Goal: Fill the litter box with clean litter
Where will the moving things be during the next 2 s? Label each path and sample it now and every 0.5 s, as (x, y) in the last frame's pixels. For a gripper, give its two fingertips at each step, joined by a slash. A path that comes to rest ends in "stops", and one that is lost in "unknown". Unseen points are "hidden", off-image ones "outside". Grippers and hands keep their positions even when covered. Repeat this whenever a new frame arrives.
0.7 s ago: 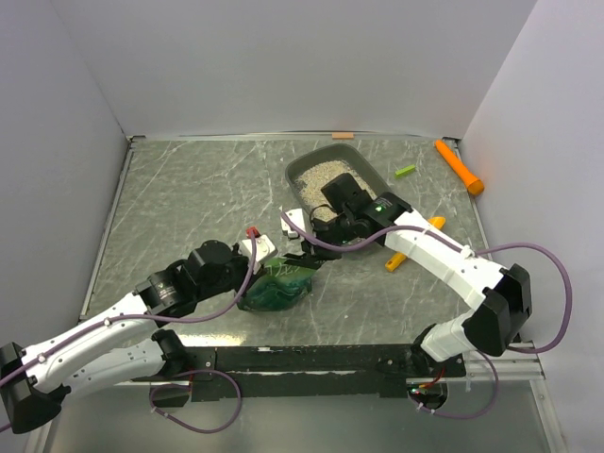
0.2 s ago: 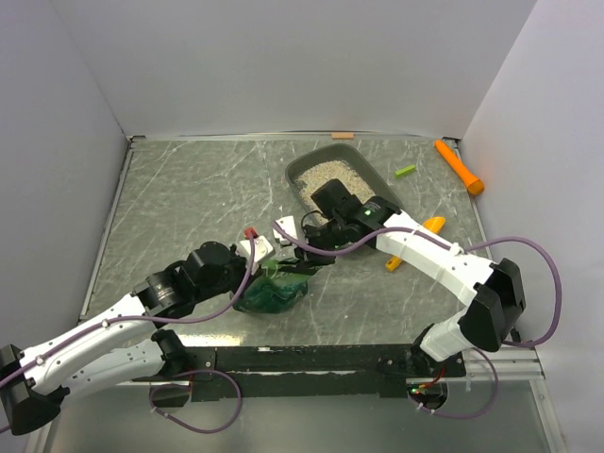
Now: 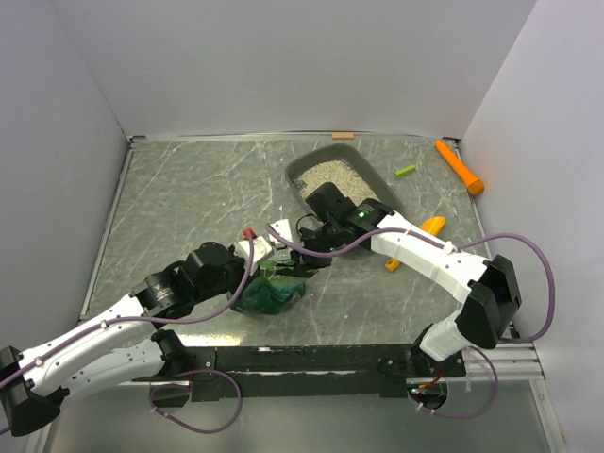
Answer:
robot's left gripper: (259, 271)/(259, 271) (255, 269)/(255, 269) (255, 265)/(257, 267) (239, 231)/(264, 255) (232, 203)/(265, 224)
robot's right gripper: (298, 271)/(298, 267) (295, 292)/(289, 260) (294, 274)/(296, 237) (304, 223)/(330, 197) (327, 200)/(363, 190)

